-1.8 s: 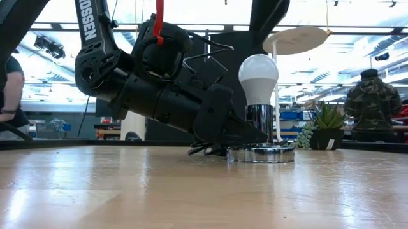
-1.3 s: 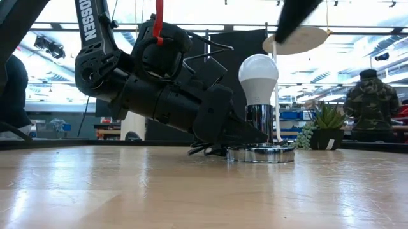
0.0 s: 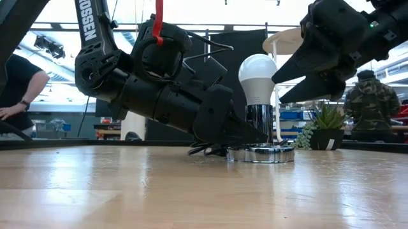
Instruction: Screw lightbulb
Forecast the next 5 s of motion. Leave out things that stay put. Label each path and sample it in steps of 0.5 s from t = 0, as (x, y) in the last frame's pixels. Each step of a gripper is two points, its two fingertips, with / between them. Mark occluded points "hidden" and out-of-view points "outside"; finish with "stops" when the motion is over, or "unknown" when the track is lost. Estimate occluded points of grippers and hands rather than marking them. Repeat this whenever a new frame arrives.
robot's right gripper: (273, 82)/(280, 100) (272, 75)/(273, 93) (276, 68)/(272, 92) (287, 73)/(279, 100) (269, 84)/(265, 105) (276, 85)/(270, 102) (298, 70)/(289, 84) (295, 71)/(283, 85) (272, 83)/(258, 86) (261, 91)/(244, 91) (270, 91)/(243, 92)

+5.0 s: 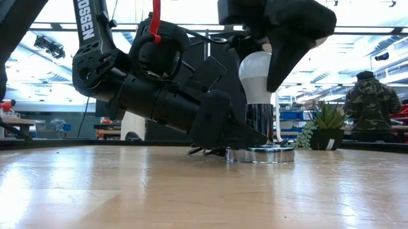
robot's right gripper: (270, 91)/(243, 92) (261, 99)/(244, 100) (248, 98)/(253, 101) (235, 100)/(257, 105) (225, 85)/(246, 94) (259, 38)/(266, 49) (277, 81)/(275, 90) (270, 90)/(263, 96) (293, 98)/(282, 105) (285, 76)/(270, 84) (262, 81)/(245, 86)

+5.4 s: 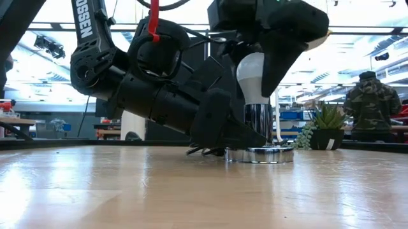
robot's right gripper: (264, 96)/(240, 98) (264, 97)/(245, 102) (259, 98)/(250, 103) (246, 98)/(254, 104) (239, 98)/(259, 104) (233, 78)/(249, 91) (253, 41)/(262, 54) (267, 78)/(270, 89) (262, 89)/(255, 99) (272, 87)/(254, 98) (298, 80)/(270, 99)

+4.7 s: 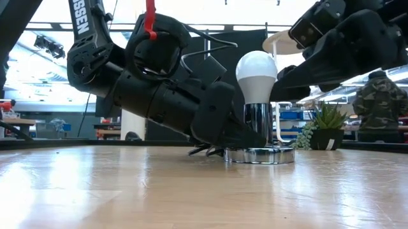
robot's right gripper: (280, 83)/(259, 97) (307, 72)/(276, 93) (289, 94)/(275, 100) (267, 89)/(253, 99) (259, 100)/(242, 107) (251, 97)/(236, 101) (256, 97)/(247, 104) (243, 97)/(253, 106) (234, 94)/(247, 105) (230, 59)/(238, 75) (255, 34)/(262, 50)

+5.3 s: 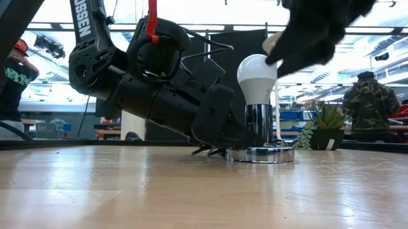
robot's left gripper: (252, 153)/(261, 154) (252, 152)/(261, 153) (253, 150)/(262, 151) (253, 145)/(263, 147) (255, 141)/(266, 144) (258, 136)/(267, 141) (255, 136)/(264, 140) (254, 138)/(264, 141) (252, 137)/(263, 138) (255, 134)/(264, 136) (247, 128)/(256, 128)
robot's right gripper: (267, 63)/(274, 76) (276, 97)/(280, 105) (284, 104)/(283, 113) (280, 96)/(279, 106) (281, 100)/(281, 111) (284, 77)/(287, 92) (287, 76)/(295, 87) (268, 62)/(277, 76) (249, 70)/(276, 84) (245, 87)/(272, 97) (239, 87)/(264, 96)

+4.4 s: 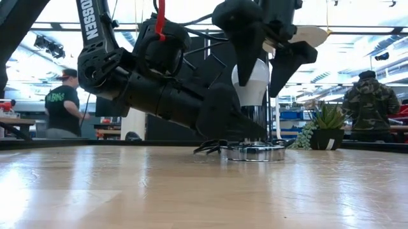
robot's left gripper: (255, 135)/(265, 137) (246, 131)/(255, 131) (249, 128)/(259, 128) (249, 130)/(256, 130) (248, 131)/(255, 131) (248, 132)/(255, 131) (248, 132)/(256, 132) (249, 132)/(257, 132) (249, 134)/(256, 134) stops
robot's right gripper: (244, 86)/(272, 97) (241, 87)/(266, 96) (232, 85)/(258, 95) (234, 90)/(261, 99) (229, 97)/(255, 105) (235, 98)/(256, 105) (251, 97)/(246, 103) (264, 103)/(234, 99) (260, 97)/(235, 99) (233, 91)/(253, 102) (228, 91)/(263, 102)

